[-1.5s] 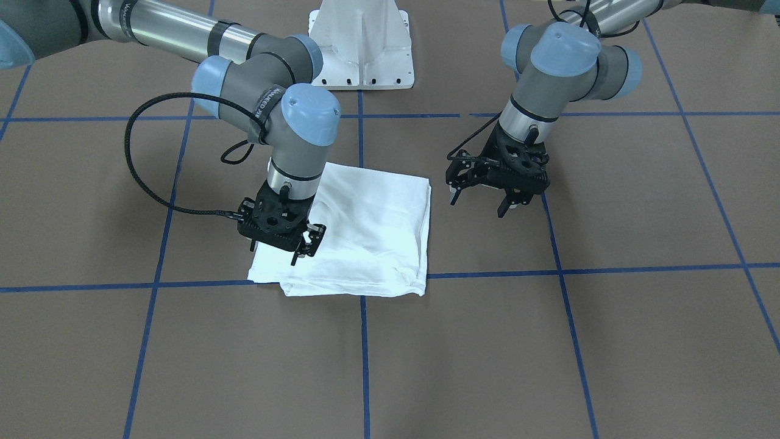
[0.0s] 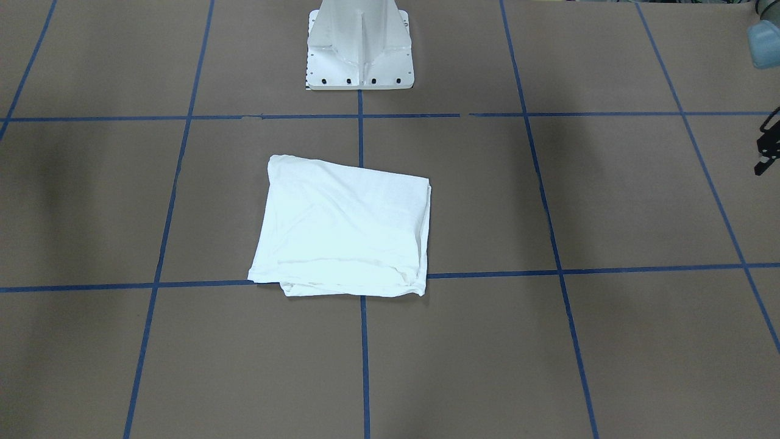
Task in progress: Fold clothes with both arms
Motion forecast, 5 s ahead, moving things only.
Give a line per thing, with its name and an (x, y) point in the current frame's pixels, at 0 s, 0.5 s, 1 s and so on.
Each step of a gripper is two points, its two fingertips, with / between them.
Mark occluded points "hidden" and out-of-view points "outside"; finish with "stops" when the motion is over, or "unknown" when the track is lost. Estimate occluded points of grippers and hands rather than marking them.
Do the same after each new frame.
robot's left gripper: outside/(758, 174) outside outside outside stops

